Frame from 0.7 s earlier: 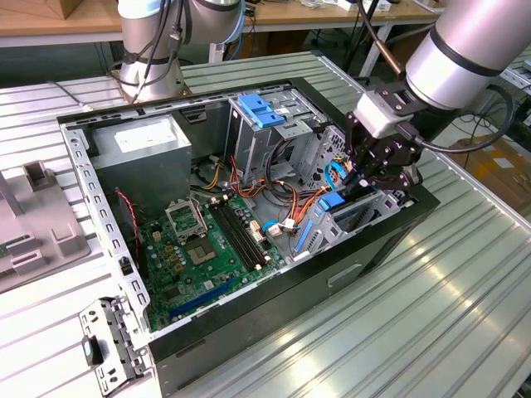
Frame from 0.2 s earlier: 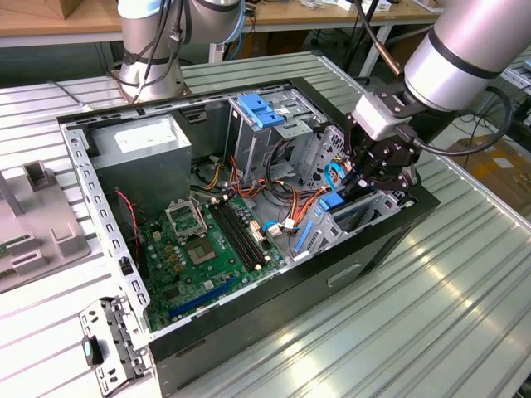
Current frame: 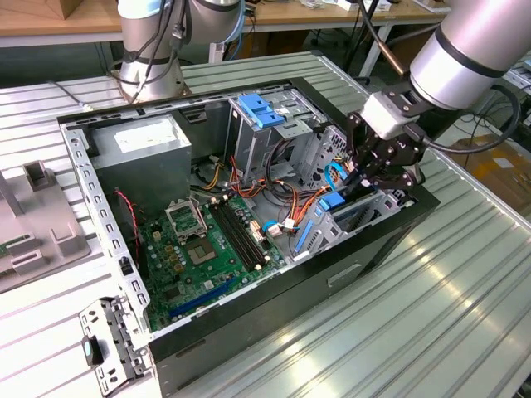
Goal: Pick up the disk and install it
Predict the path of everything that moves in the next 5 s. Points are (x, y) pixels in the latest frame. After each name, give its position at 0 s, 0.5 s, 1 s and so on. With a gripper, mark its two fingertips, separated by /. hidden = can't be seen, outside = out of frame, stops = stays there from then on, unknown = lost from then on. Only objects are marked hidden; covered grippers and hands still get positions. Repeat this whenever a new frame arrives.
gripper: (352, 181)/(355, 185) (353, 184)/(355, 187) (353, 184)/(356, 187) (351, 182)/(357, 190) (355, 176)/(361, 184) (360, 173)/(362, 176) (359, 175)/(359, 175) (358, 178)/(358, 178) (358, 180)/(358, 180) stops

